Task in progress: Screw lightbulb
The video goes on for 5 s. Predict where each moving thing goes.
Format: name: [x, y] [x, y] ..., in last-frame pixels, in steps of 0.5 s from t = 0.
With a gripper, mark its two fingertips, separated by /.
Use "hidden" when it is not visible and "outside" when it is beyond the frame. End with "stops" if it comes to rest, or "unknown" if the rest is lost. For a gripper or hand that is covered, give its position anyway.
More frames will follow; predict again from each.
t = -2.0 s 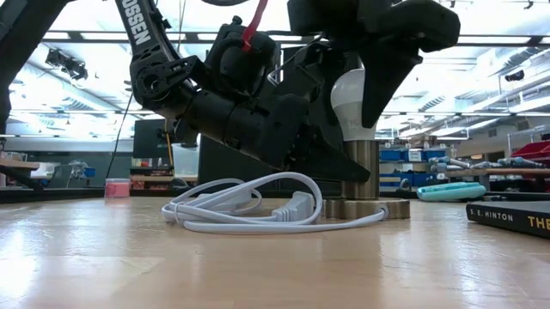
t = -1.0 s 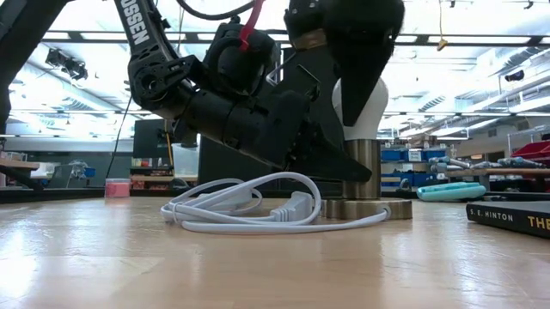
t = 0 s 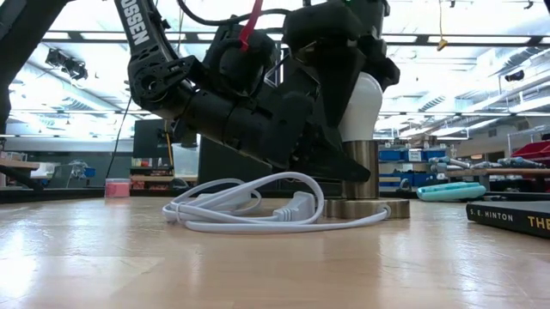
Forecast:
robot's right gripper: [332, 125]/[354, 132] [324, 109]/[348, 122] [329, 100]/[352, 114] [332, 78]/[354, 94] [335, 70]/[357, 87] [334, 71]/[357, 87] [340, 67]/[362, 82] [349, 51]/[370, 67] [356, 44]/[375, 57] [409, 90]/[422, 84] [455, 162]/[478, 150]

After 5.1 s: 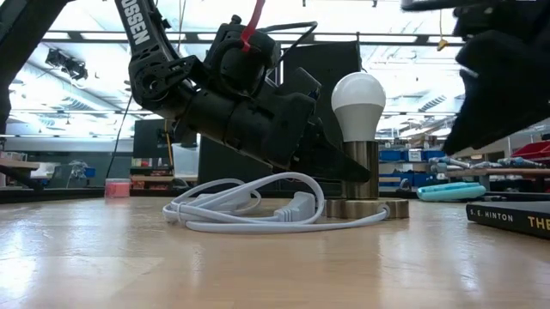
robot's left gripper: [356, 195]/[364, 194] [356, 195]/[364, 194] [356, 196]/[363, 195] [356, 197]/[363, 196] [355, 197]/[363, 196] [355, 198]/[362, 198] [354, 200]/[361, 199] [353, 199]/[361, 198] [355, 203]/[360, 203] [356, 205]/[359, 205] [358, 201]/[361, 201]
robot's right gripper: [448, 153]/[475, 146] [429, 167]/[456, 169] [425, 163]/[449, 170] [418, 159]/[445, 167] [403, 142]/[428, 154] [353, 130]/[379, 134] [338, 128]/[363, 135] [369, 111]/[384, 130] [363, 141]/[385, 146] [401, 158]/[408, 158] [400, 126]/[390, 139]

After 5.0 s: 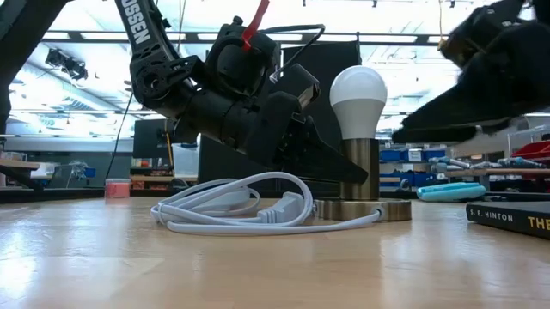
white light bulb: [358, 103] [359, 103] [359, 102] [359, 101] [359, 101] [359, 101] [359, 109] [342, 112] [339, 112] [353, 113] [348, 115]
brushed metal lamp base: [363, 183] [363, 183] [363, 183] [363, 183] [363, 183] [363, 183] [361, 183] [352, 182] stops
coiled white power cord: [249, 206] [249, 206] [248, 206] [247, 206] [247, 206] [247, 206] [260, 206] [267, 205] stops
robot's left gripper: [358, 201]/[361, 201] [359, 199]/[362, 200] [360, 199]/[363, 199] [359, 200]/[362, 200] [359, 200]/[362, 200] [359, 200]/[362, 200] [353, 191]/[363, 190] [344, 185]/[358, 183] [344, 184]/[358, 182] [347, 188]/[360, 187] [346, 188]/[359, 188]
robot's right gripper: [400, 126]/[390, 139] [360, 122]/[352, 134] [334, 118]/[332, 125] [331, 118]/[330, 124] [331, 118]/[330, 124] [331, 118]/[332, 126] [328, 122]/[339, 129] [307, 126]/[326, 130] [303, 126]/[325, 132] [339, 112]/[355, 122] [353, 121]/[365, 129]

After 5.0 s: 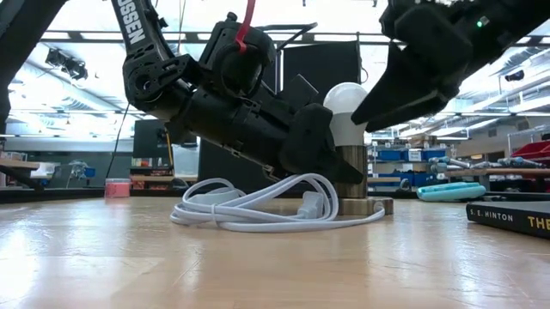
robot's right gripper: [353, 121]/[365, 129] [386, 119]/[392, 130] [352, 135]/[364, 142] [373, 100]/[368, 129] [357, 132]/[367, 136] [376, 81]/[364, 109] [355, 141]/[362, 145] [351, 144]/[358, 145] [356, 135]/[360, 141] [383, 110]/[383, 121] [392, 162]/[394, 162]

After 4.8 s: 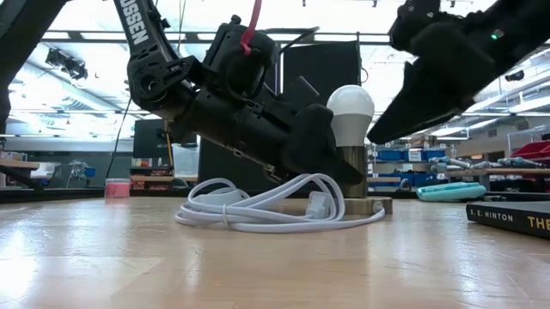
white light bulb: [351, 117] [357, 111] [361, 107] [362, 106] [361, 107] [360, 107] [361, 107] [363, 103] [362, 102] [361, 103] [355, 106]
brushed metal lamp base: [348, 184] [358, 184] [364, 184] [365, 184] [364, 184] [363, 184] [364, 184] [366, 183] [366, 183] [366, 183] [361, 182]
coiled white power cord: [270, 206] [264, 207] [259, 207] [257, 207] [259, 207] [260, 208] [258, 208] [252, 208] [251, 208] [252, 208] [259, 207]
robot's left gripper: [346, 193]/[358, 192] [355, 194]/[364, 194] [359, 195]/[365, 195] [359, 194]/[366, 193] [358, 194]/[366, 193] [358, 194]/[366, 193] [359, 194]/[366, 193] [362, 194]/[367, 193] [362, 195]/[367, 193] [362, 195]/[367, 193] [356, 193]/[365, 192]
robot's right gripper: [371, 139]/[376, 142] [419, 138]/[414, 154] [386, 116]/[382, 131] [366, 111]/[359, 130] [434, 75]/[397, 120] [379, 122]/[376, 136] [358, 127]/[353, 139] [357, 108]/[343, 123] [350, 101]/[339, 116] [347, 110]/[338, 122] [343, 119]/[342, 128]

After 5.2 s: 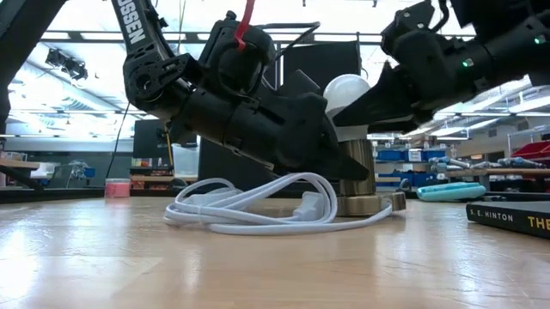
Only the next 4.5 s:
white light bulb: [350, 108] [346, 108] [338, 112] [339, 112] [346, 112] [352, 112] [357, 109] [362, 105] [363, 100] [364, 98]
brushed metal lamp base: [358, 181] [352, 177] [344, 181] [346, 182] [350, 183] [354, 184] [359, 184] [364, 184] stops
coiled white power cord: [264, 207] [267, 206] [266, 206] [264, 206] [262, 207] [259, 208] [253, 208] [247, 209] [239, 209] [237, 209]
robot's left gripper: [353, 189]/[364, 186] [344, 183]/[358, 181] [335, 183]/[350, 182] [343, 187]/[357, 187] [350, 191]/[361, 193] [350, 193]/[361, 194] [351, 193]/[362, 193] [360, 195]/[367, 195] [365, 194]/[369, 193] [366, 192]/[370, 191]
robot's right gripper: [333, 119]/[338, 127] [328, 117]/[340, 127] [314, 127]/[330, 134] [335, 131]/[346, 142] [371, 139]/[372, 145] [376, 116]/[371, 134] [378, 128]/[378, 135] [407, 130]/[392, 135] [404, 97]/[379, 115] [412, 104]/[379, 116]

